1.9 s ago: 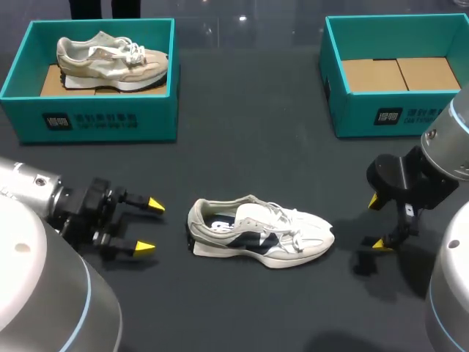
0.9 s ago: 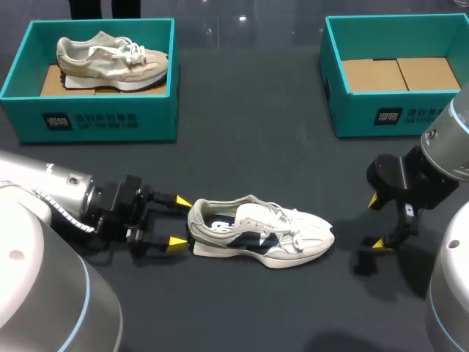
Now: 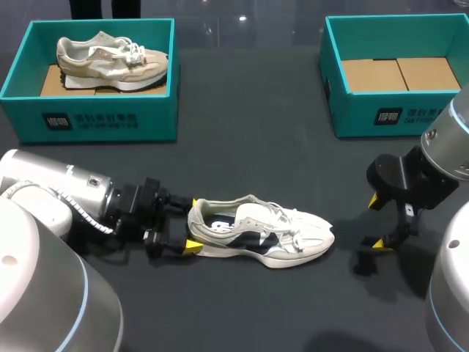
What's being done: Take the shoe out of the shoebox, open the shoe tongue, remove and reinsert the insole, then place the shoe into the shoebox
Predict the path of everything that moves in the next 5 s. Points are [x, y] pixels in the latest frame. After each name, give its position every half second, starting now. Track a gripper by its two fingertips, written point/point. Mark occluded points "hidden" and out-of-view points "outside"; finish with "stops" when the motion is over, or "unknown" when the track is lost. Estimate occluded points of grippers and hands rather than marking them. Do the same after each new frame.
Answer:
robot's left gripper: [205, 216]/[201, 247] [214, 217]/[210, 248] [218, 219]/[214, 250] [214, 219]/[212, 251] [218, 221]/[216, 253] [222, 222]/[220, 253] [220, 219]/[217, 249] [219, 217]/[215, 246] stops
robot's right gripper: [377, 249]/[373, 213] [377, 249]/[373, 213] [377, 249]/[373, 213] [377, 249]/[373, 213] [377, 249]/[373, 213] [377, 249]/[373, 213] [377, 249]/[373, 213] [377, 249]/[373, 213] [371, 246]/[371, 211] [324, 240]/[343, 211] [286, 223]/[318, 202]

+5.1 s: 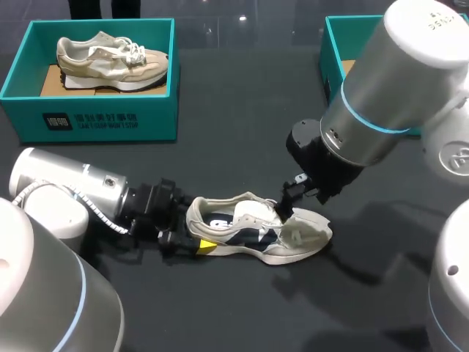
robot's right gripper: [281, 221]/[315, 203] [279, 219]/[318, 210] [257, 218]/[300, 214] [243, 213]/[287, 214] [222, 209]/[265, 207] [225, 213]/[267, 207] [226, 218]/[266, 210] [235, 222]/[274, 211] [246, 222]/[259, 218] [252, 217]/[255, 216] [270, 211]/[271, 210]

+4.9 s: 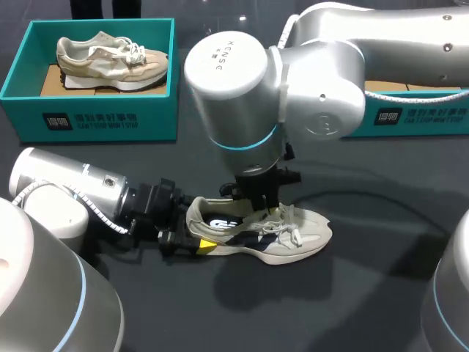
robot's right gripper: [265, 213]/[267, 212] [285, 202]/[286, 201] [288, 202]/[294, 199] [282, 211]/[299, 207] [274, 212]/[289, 211] [275, 216]/[277, 216] [294, 209]/[295, 209] [306, 215]/[308, 215] [305, 226]/[318, 226] [308, 218]/[325, 218] [313, 204]/[331, 203]

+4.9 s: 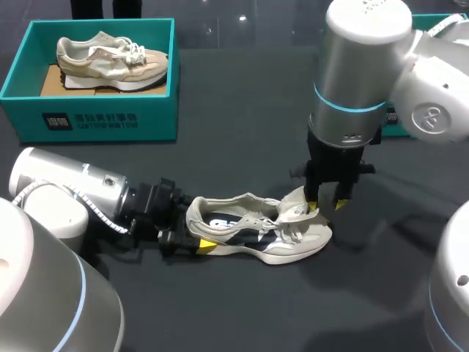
robot's right gripper: [314, 208]/[331, 207] [293, 188]/[311, 183] [241, 188]/[266, 169] [219, 196]/[227, 180] [231, 187]/[231, 187] [223, 202]/[223, 201] [223, 203]/[223, 203] [224, 210]/[224, 210] [227, 212]/[227, 212] [224, 224]/[224, 223] [240, 225]/[240, 225]

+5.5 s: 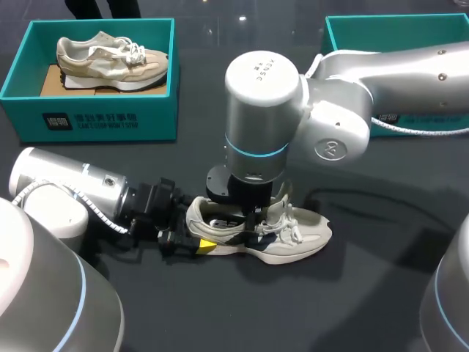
black insole with white logo: [259, 232] [259, 232] [259, 234] [260, 231] [261, 228] [260, 225] [254, 221] [245, 219] [244, 218] stops
robot's right gripper: [249, 232]/[250, 223] [251, 235]/[252, 223] [247, 240]/[248, 234] [248, 242]/[248, 238] [253, 233]/[253, 230] [256, 224]/[256, 221] [244, 216]/[244, 214] [235, 220]/[232, 209] [237, 211]/[233, 196] [235, 201]/[230, 189] [228, 205]/[225, 196]

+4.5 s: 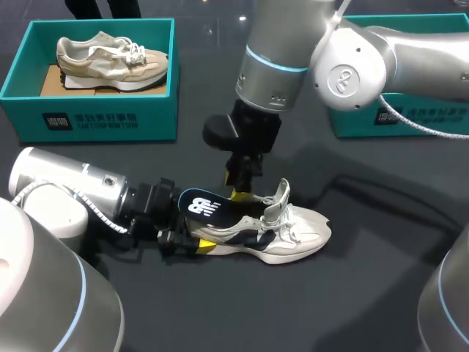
black insole with white logo: [242, 217] [242, 217] [242, 217] [242, 217] [243, 217] [240, 214] [226, 209] [215, 198] [218, 182] [222, 162] [224, 150]
robot's right gripper: [235, 201]/[230, 189] [228, 205]/[225, 196] [226, 209]/[224, 200] [219, 215]/[217, 208] [218, 221]/[217, 216] [221, 216]/[220, 215] [202, 209]/[202, 208] [189, 194]/[189, 193] [197, 182]/[196, 181] [193, 139]/[192, 138] [203, 128]/[203, 128]

